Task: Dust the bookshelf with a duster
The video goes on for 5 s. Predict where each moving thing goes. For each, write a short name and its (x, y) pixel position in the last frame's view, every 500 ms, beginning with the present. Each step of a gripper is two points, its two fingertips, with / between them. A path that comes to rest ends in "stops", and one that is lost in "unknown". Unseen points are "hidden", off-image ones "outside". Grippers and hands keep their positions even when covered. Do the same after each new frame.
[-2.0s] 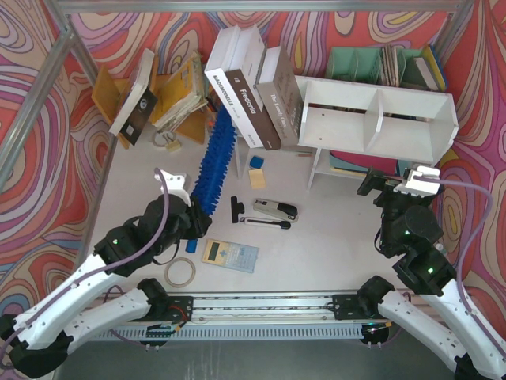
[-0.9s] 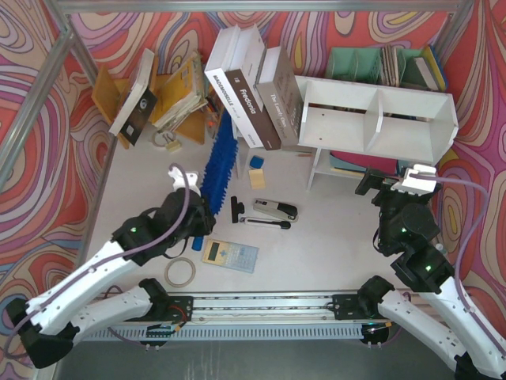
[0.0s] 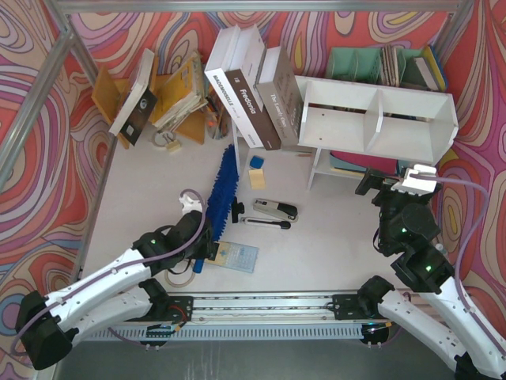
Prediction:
blue fluffy duster: (216, 208) (213, 181) (201, 166) (165, 128) (186, 116) (202, 114) (187, 113) (191, 117) (170, 119) (161, 100) (214, 98)
brown Fredonia book: (253, 88) (253, 88) (253, 88) (253, 88) (253, 88) (253, 88) (253, 88) (253, 88) (253, 88) (253, 88) (264, 88)
robot's left gripper: (207, 247)/(214, 247) (208, 222)/(215, 222) (196, 214)/(203, 214) (168, 204)/(175, 205) (184, 196)/(191, 200) (190, 194)/(197, 196) (181, 193)/(189, 195) (187, 193)/(195, 195) (172, 194)/(180, 195) (163, 180)/(171, 181) (231, 167)/(239, 170)

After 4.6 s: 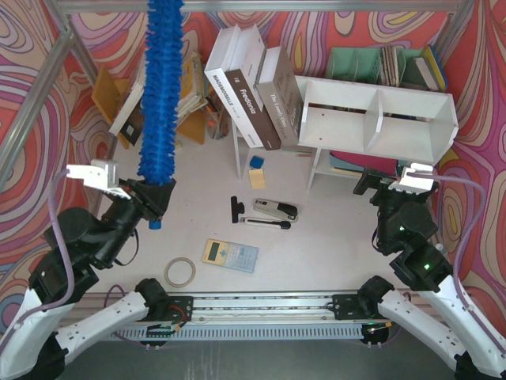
blue fluffy duster: (161, 97) (221, 98) (281, 98) (325, 114) (332, 135) (344, 151) (350, 168) (359, 184) (375, 192) (369, 204) (364, 215)
brown Fredonia book: (253, 88) (265, 88) (277, 88) stops
grey-brown book: (281, 95) (289, 97) (296, 99) stops
robot's left gripper: (167, 177)/(175, 179) (239, 168)/(247, 172) (256, 170)/(265, 175) (275, 178)/(283, 184) (291, 187)/(299, 192) (303, 196)/(311, 200) (294, 208)/(300, 214) (298, 225)/(304, 232) (305, 234)/(310, 242) (303, 241)/(308, 249) (284, 226)/(300, 244)
robot's right gripper: (369, 166)/(405, 173) (370, 166)/(406, 174) (373, 167)/(409, 175) (373, 167)/(409, 175) (375, 167)/(411, 175) (378, 167)/(414, 177) (389, 158)/(422, 170) (361, 161)/(383, 176) (355, 173)/(368, 188) (365, 188)/(367, 192) (365, 201)/(366, 204)

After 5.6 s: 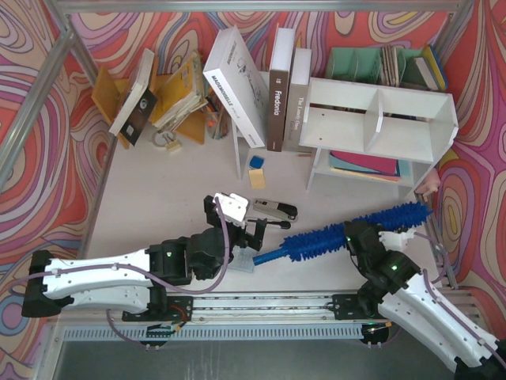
blue fluffy duster: (342, 236) (327, 236) (320, 237) stops
robot's left gripper: (235, 203)/(265, 218) (228, 204)/(259, 216) (224, 204)/(255, 214) (213, 199)/(245, 206) (197, 189)/(230, 191) (166, 184)/(197, 179) (143, 199)/(169, 192) (143, 193)/(169, 187) stops
robot's right gripper: (346, 223)/(346, 227) (333, 224)/(333, 229) (326, 224)/(327, 235) (331, 209)/(333, 234) (337, 198)/(350, 219) (328, 186)/(357, 192) (323, 191)/(352, 193) (328, 192)/(355, 194) (326, 190)/(353, 191) (329, 186)/(355, 185) (325, 186)/(350, 184)

